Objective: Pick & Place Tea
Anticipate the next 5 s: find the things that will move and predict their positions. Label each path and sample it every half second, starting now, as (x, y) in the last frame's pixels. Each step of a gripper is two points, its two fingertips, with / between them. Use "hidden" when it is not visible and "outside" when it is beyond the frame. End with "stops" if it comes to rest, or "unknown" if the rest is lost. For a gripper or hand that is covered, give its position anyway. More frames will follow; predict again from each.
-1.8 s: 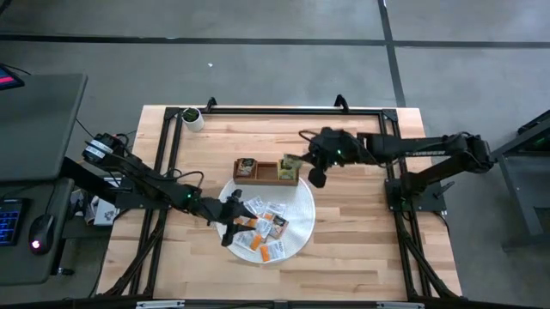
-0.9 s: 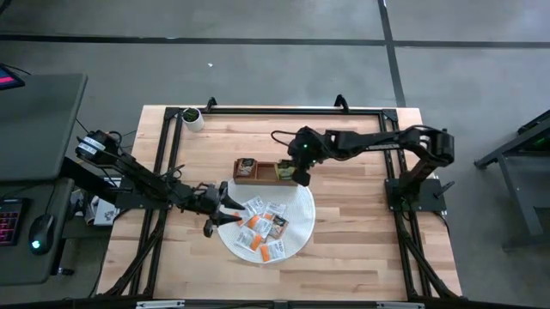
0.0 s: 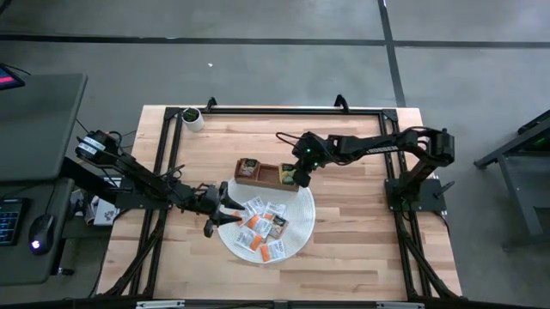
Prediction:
robot's left gripper: (245, 210)/(242, 220) (245, 210)/(243, 219) (245, 210)/(243, 220) (245, 211)/(243, 220) (245, 210)/(243, 220) (244, 213)/(242, 222) (240, 218)/(240, 224) (237, 219)/(237, 219) stops
robot's right gripper: (293, 168)/(293, 168) (292, 172)/(292, 172) (292, 173)/(292, 173) (291, 177)/(291, 177) (291, 183)/(292, 181) (282, 182)/(287, 171) (265, 186)/(269, 176) (257, 199)/(261, 191) (251, 205)/(257, 198) (249, 202)/(258, 196) (247, 218)/(256, 214)

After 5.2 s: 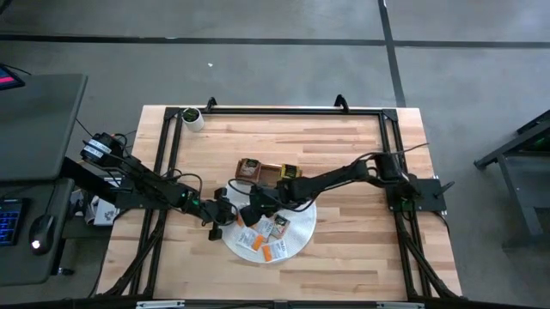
white and orange tea packet: (247, 215) (247, 215) (246, 214) (245, 214) (244, 214) (247, 208) (254, 195) (262, 169) (266, 156) (268, 166) (268, 170)
robot's left gripper: (234, 218)/(234, 218) (234, 219)/(234, 219) (234, 219)/(234, 219) (234, 219)/(234, 219) (233, 221)/(233, 224) (231, 218)/(229, 226) (226, 202)/(225, 210) (224, 197)/(223, 205) stops
robot's right gripper: (247, 218)/(256, 214) (246, 216)/(253, 213) (248, 213)/(252, 211) (250, 214)/(250, 214) (249, 213)/(249, 213) (249, 214)/(249, 214) (259, 199)/(259, 199) (271, 175)/(271, 175) (275, 158)/(275, 158) (272, 170)/(272, 170) (276, 167)/(276, 167)

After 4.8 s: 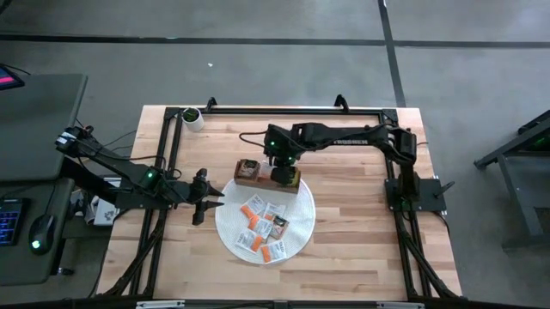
robot's left gripper: (224, 197)/(224, 204) (224, 197)/(224, 205) (224, 197)/(224, 205) (224, 199)/(223, 207) (224, 212)/(223, 219) (229, 228)/(227, 235) (232, 233)/(231, 241) (233, 234)/(231, 242) (235, 237)/(233, 244) stops
robot's right gripper: (275, 166)/(275, 166) (275, 168)/(275, 168) (275, 171)/(275, 170) (273, 176)/(275, 167) (269, 180)/(272, 171) (253, 211)/(253, 210) (249, 237)/(249, 236) (254, 240)/(254, 240) stops

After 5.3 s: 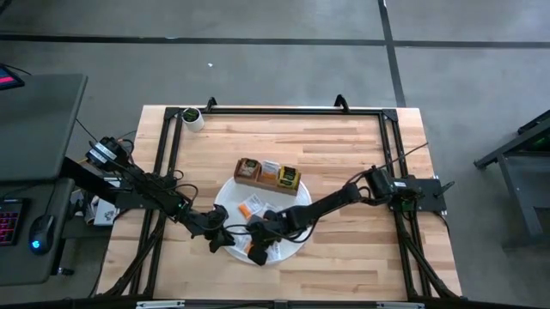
white and orange tea packet: (243, 242) (241, 240) (241, 239) (242, 239) (242, 240) (242, 240) (242, 239) (243, 235) (244, 227) (251, 201) (257, 176)
robot's left gripper: (232, 242)/(234, 246) (231, 241)/(233, 245) (230, 238)/(232, 242) (227, 239)/(229, 244) (234, 240)/(236, 245) (233, 246)/(234, 247) (233, 247)/(233, 247) (234, 246)/(234, 246) (231, 231)/(231, 231) (229, 194)/(229, 194) (239, 171)/(239, 171)
robot's right gripper: (254, 241)/(254, 241) (250, 239)/(250, 239) (253, 239)/(253, 239) (255, 239)/(255, 239) (254, 239)/(254, 239) (254, 240)/(254, 240) (251, 242)/(251, 242) (249, 235)/(249, 235) (272, 224)/(272, 224) (294, 216)/(294, 216) (306, 208)/(306, 208)

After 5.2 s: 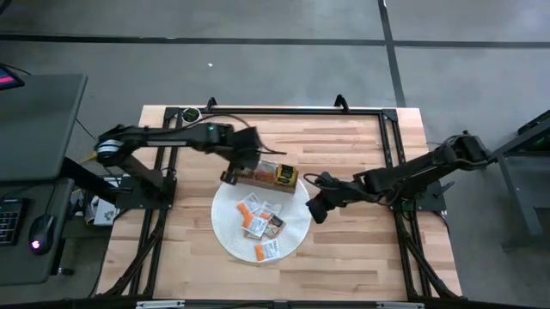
robot's left gripper: (248, 164)/(248, 164) (256, 161)/(256, 161) (257, 163)/(257, 163) (260, 163)/(258, 166) (255, 167)/(252, 175) (262, 205)/(262, 206) (263, 222)/(263, 222) (263, 217)/(263, 217) (263, 215)/(263, 215) (260, 219)/(260, 219) (260, 219)/(260, 219)
robot's right gripper: (306, 205)/(306, 205) (305, 204)/(305, 204) (305, 203)/(305, 203) (305, 204)/(305, 204) (300, 201)/(300, 201) (302, 203)/(302, 203) (293, 215)/(293, 215) (279, 222)/(279, 222) (279, 221)/(279, 221) (280, 211)/(283, 209) (275, 208)/(284, 205)

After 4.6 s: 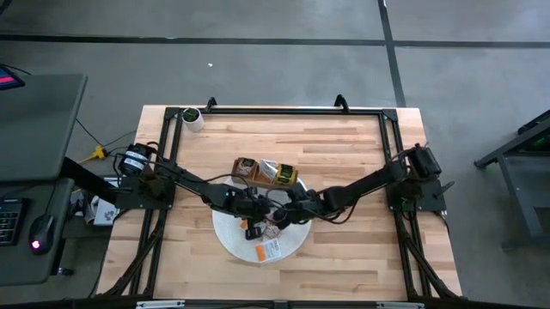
white and orange tea packet: hidden hidden hidden hidden hidden hidden (273, 201) (273, 182) (265, 169) (261, 171) (261, 174)
white and orange tea packet: (253, 227) (253, 227) (253, 229) (252, 232) (252, 232) (246, 231) (242, 230) stops
white and orange tea packet: (268, 251) (268, 251) (268, 253) (266, 256) (266, 256) (260, 255) (255, 254) stops
robot's left gripper: (260, 219)/(260, 219) (260, 219)/(260, 219) (260, 222)/(260, 222) (260, 224)/(260, 224) (260, 224)/(260, 224) (255, 219)/(254, 222) (255, 221)/(254, 224) (255, 207)/(254, 211) (244, 193)/(243, 197) (239, 191)/(238, 195) (235, 190)/(234, 193)
robot's right gripper: (279, 209)/(283, 206) (276, 207)/(284, 204) (279, 210)/(288, 207) (275, 215)/(282, 212) (279, 217)/(279, 216) (281, 212)/(281, 212) (283, 200)/(283, 200) (282, 182)/(282, 182) (270, 164)/(270, 164) (266, 173)/(266, 173) (267, 174)/(267, 174)

